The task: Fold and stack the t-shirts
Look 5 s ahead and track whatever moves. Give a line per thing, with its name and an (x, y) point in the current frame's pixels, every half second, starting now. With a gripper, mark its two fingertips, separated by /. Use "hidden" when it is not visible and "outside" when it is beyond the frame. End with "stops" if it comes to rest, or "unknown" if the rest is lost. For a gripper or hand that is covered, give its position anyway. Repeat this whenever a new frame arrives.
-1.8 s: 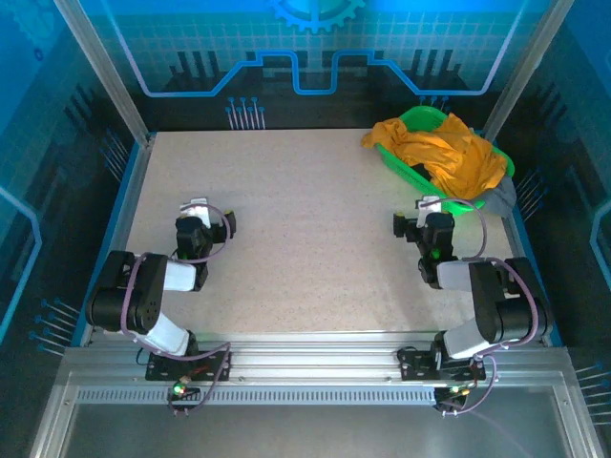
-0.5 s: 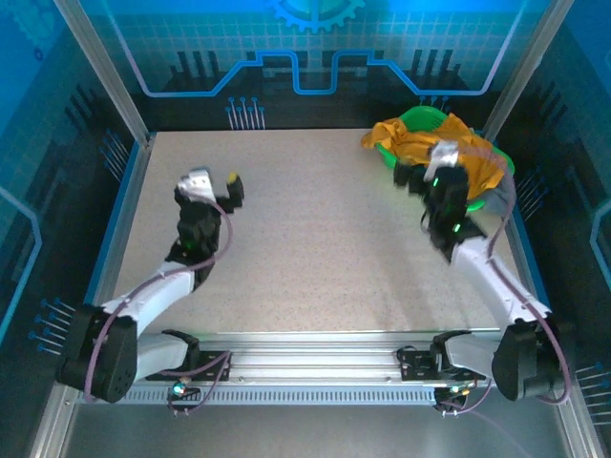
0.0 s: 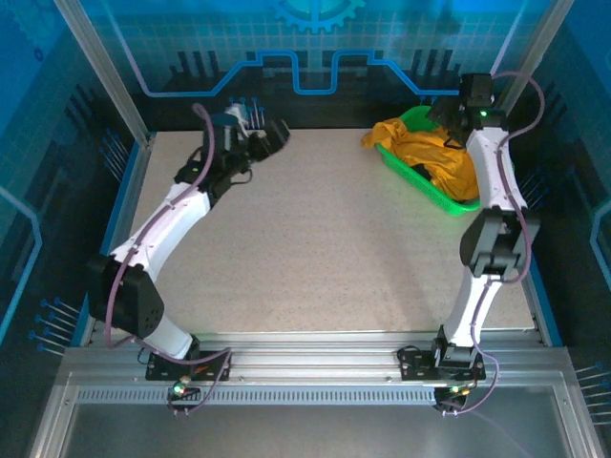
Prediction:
orange t-shirt: (444, 155) (442, 155) (420, 137) (397, 119) (336, 168) (275, 216) (251, 236) (251, 236) (251, 242) (250, 253) (248, 259)
robot's left gripper: (257, 146)/(282, 130) (300, 176)/(319, 166) (298, 177)/(313, 169) (259, 181)/(276, 171) (217, 200)/(234, 185) (207, 254)/(223, 234) (214, 239)/(221, 222) (226, 231)/(228, 219) (237, 220)/(237, 220) (235, 278)/(235, 277) (234, 268)/(234, 268)
robot's right gripper: (436, 115)/(461, 134) (437, 152)/(440, 156) (439, 117)/(439, 117) (393, 57)/(393, 57) (315, 162)/(326, 165) (337, 212)/(353, 214) (307, 210)/(321, 212) (307, 205)/(320, 208) (311, 195)/(323, 199) (289, 195)/(304, 198) (302, 220)/(317, 224)

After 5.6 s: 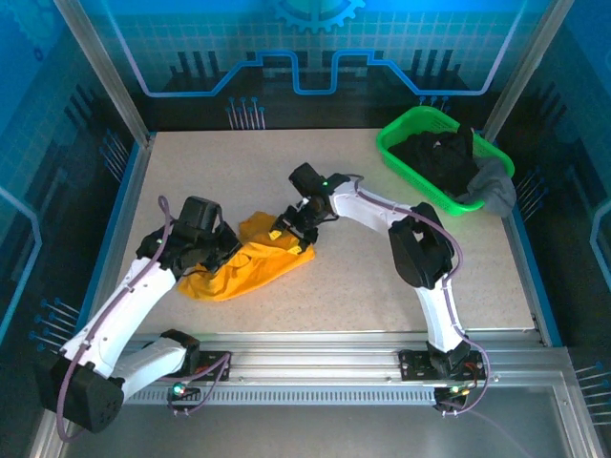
orange t-shirt: (244, 260) (245, 254) (291, 136) (305, 189) (296, 214) (288, 219) (288, 219) (286, 220) (282, 222) (277, 211) (272, 199)
robot's left gripper: (237, 247)/(238, 247) (233, 233)/(233, 232) (252, 101)/(252, 101) (235, 107)/(236, 106) (194, 208)/(201, 197) (204, 243)/(214, 229) (217, 235)/(220, 231) (191, 214)/(191, 213) (185, 230)/(185, 229) (184, 215)/(184, 215) (178, 230)/(178, 229)
robot's right gripper: (274, 239)/(288, 250) (276, 232)/(277, 232) (324, 104)/(325, 105) (285, 141)/(294, 144) (320, 208)/(334, 213) (331, 231)/(345, 236) (343, 236)/(357, 242) (360, 241)/(373, 250) (356, 233)/(369, 240) (369, 211)/(370, 212) (383, 169)/(384, 169)

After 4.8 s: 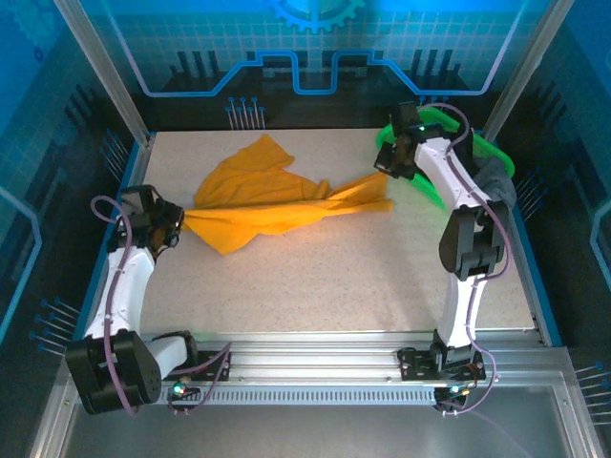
orange t-shirt: (270, 198) (276, 202) (276, 202) (276, 202) (277, 204) (282, 211) (284, 214) (284, 214) (284, 214) (283, 211) (279, 197)
robot's left gripper: (178, 216)/(178, 216) (180, 241)/(180, 241) (180, 240)/(181, 240) (181, 239)/(181, 238) (181, 238)/(182, 238) (180, 236)/(180, 236) (181, 238)/(181, 238) (181, 238)/(181, 238) (182, 238)/(182, 238) (182, 238)/(182, 238) (171, 180)/(171, 180)
robot's right gripper: (386, 172)/(386, 172) (373, 180)/(387, 185) (384, 216)/(394, 219) (383, 215)/(384, 216) (385, 206)/(386, 206) (393, 232)/(393, 232) (390, 243)/(391, 243) (399, 247)/(410, 253) (389, 262)/(399, 266) (391, 254)/(392, 254) (390, 167)/(391, 168)

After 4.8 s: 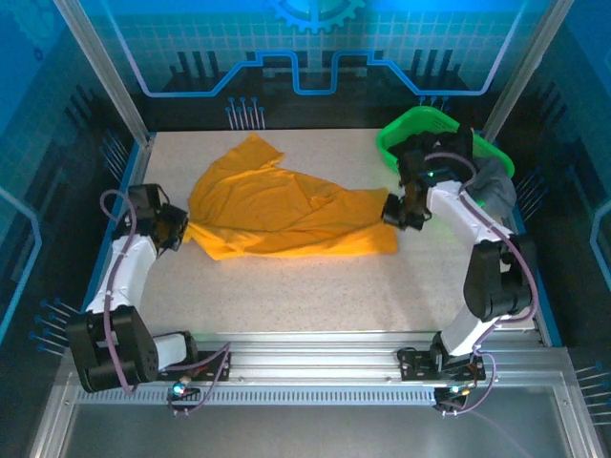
orange t-shirt: (283, 210) (273, 178) (263, 149) (258, 133) (253, 116) (259, 191) (256, 192) (256, 192) (253, 197) (253, 198) (260, 203)
robot's left gripper: (183, 224)/(183, 223) (145, 137)/(145, 136) (100, 101)/(100, 101) (143, 86)/(143, 86) (108, 105)/(108, 105) (192, 271)/(197, 251) (222, 299)/(229, 283) (233, 294)/(233, 293) (208, 302)/(208, 302) stops
robot's right gripper: (389, 224)/(390, 225) (409, 115)/(410, 115) (439, 82)/(440, 83) (380, 62)/(381, 62) (418, 101)/(419, 102) (394, 229)/(407, 238) (390, 232)/(403, 239) (384, 216)/(396, 223) (381, 213)/(392, 221) (377, 207)/(387, 213) (381, 213)/(382, 213)

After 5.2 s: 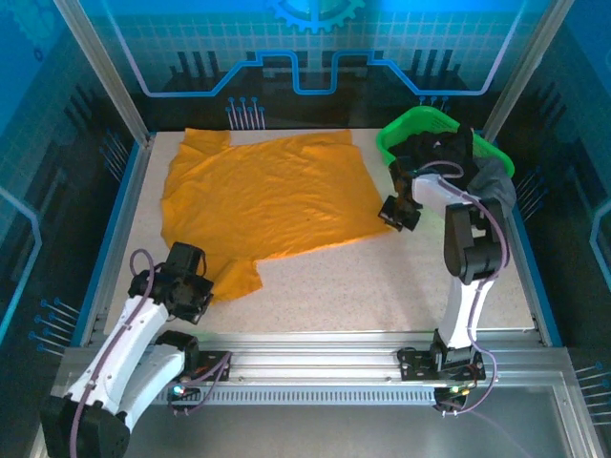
orange t-shirt: (264, 205) (280, 221) (282, 219) (283, 206) (283, 203) (283, 201) (283, 200) (283, 200) (283, 204) (283, 211) (285, 221)
robot's left gripper: (206, 302)/(206, 302) (200, 315)/(201, 315) (211, 256)/(212, 256) (202, 211)/(202, 211) (199, 190)/(200, 190) (206, 179)/(206, 178) (209, 179)/(212, 176) (181, 224)/(194, 209) (180, 258)/(186, 247) (180, 252)/(180, 251) (177, 281)/(177, 281)
robot's right gripper: (392, 227)/(392, 227) (408, 263)/(408, 264) (402, 252)/(403, 253) (400, 227)/(401, 228) (401, 217)/(401, 218) (399, 217)/(399, 218) (396, 212)/(397, 212) (393, 205)/(409, 214) (392, 234)/(405, 244) (395, 237)/(396, 237) (408, 266)/(409, 266)

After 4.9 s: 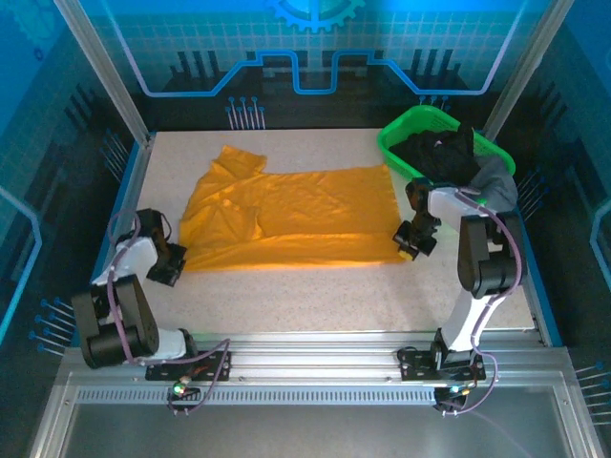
orange t-shirt: (284, 217) (288, 236) stops
robot's left gripper: (178, 271)/(178, 271) (168, 302)/(172, 291) (237, 233)/(247, 223) (266, 238)/(274, 232) (240, 244)/(248, 238) (237, 246)/(247, 238) (246, 236)/(255, 230) (246, 247)/(255, 242) (245, 250)/(252, 246) (248, 246)/(249, 245) (261, 236)/(261, 236)
robot's right gripper: (405, 257)/(406, 258) (408, 277)/(416, 281) (344, 221)/(358, 225) (345, 223)/(357, 227) (345, 225)/(357, 230) stops

